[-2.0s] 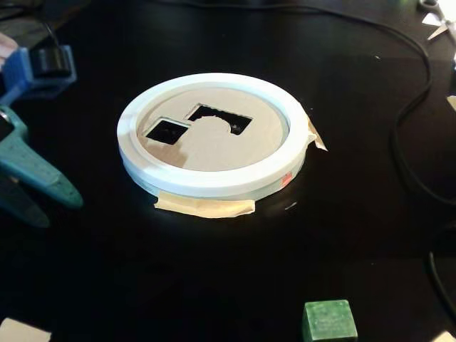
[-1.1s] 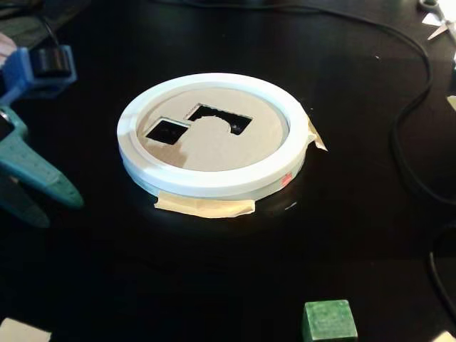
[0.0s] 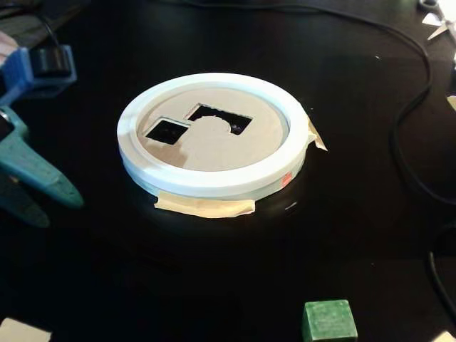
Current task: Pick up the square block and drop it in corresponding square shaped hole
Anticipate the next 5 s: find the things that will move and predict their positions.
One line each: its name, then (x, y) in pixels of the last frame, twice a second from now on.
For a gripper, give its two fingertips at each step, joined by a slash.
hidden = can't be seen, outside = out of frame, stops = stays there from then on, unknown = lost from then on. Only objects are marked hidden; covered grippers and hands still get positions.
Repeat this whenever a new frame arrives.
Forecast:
green cube block: (329, 325) (329, 325) (329, 325) (329, 325) (329, 325) (329, 325) (329, 325) (329, 325) (322, 327) (307, 328) (304, 328)
gripper: (62, 233)/(90, 219) (65, 210)/(89, 188) (95, 97)/(112, 43) (273, 161)/(340, 120) (302, 317)/(383, 292) outside/(377, 322) (304, 330)/(378, 306) (301, 337)/(368, 316) (301, 339)/(354, 323) (294, 338)/(319, 331) (290, 274)/(313, 266)

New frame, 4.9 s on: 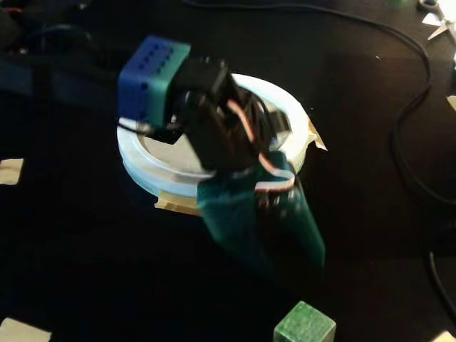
green cube block: (304, 328) (304, 328) (304, 328) (304, 328) (301, 317) (297, 305) (294, 293) (294, 292) (294, 291) (275, 277) (251, 188)
gripper: (293, 292)/(317, 284) (289, 267)/(335, 254) (283, 298)/(347, 303) (271, 337)/outside outside (262, 341)/outside (275, 309)/(311, 319) (278, 298)/(337, 312) (281, 289)/(338, 306) (268, 289)/(292, 299) (250, 258)/(271, 267)

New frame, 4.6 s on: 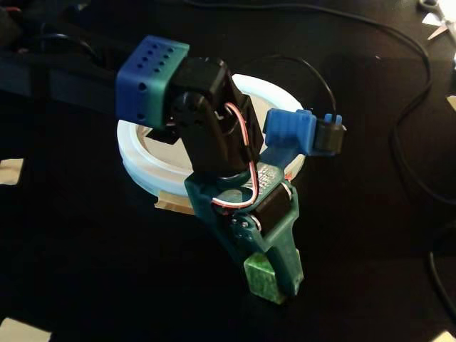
green cube block: (273, 275) (247, 175) (221, 75) (201, 48) (163, 75) (151, 106) (159, 118) (168, 124) stops
gripper: (268, 289)/(291, 298) (250, 238)/(272, 245) (217, 90)/(239, 91) (194, 69)/(214, 71) (142, 98)/(161, 103) (139, 117)/(158, 122) (143, 119)/(173, 126) (144, 117)/(179, 126) (176, 112)/(213, 114) (168, 136)/(205, 142) (166, 105)/(203, 108)

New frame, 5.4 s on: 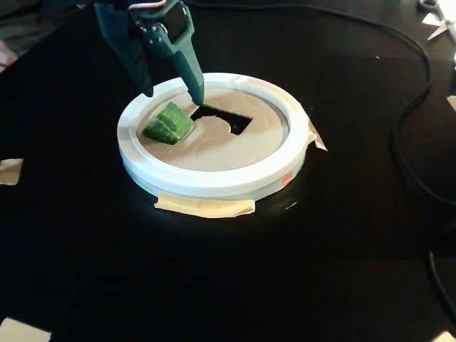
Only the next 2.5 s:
gripper: (158, 102)/(194, 107) (169, 123)/(205, 128) (166, 143)/(203, 150) (114, 99)/(153, 105) (87, 176)/(114, 166) (72, 237)/(83, 217)

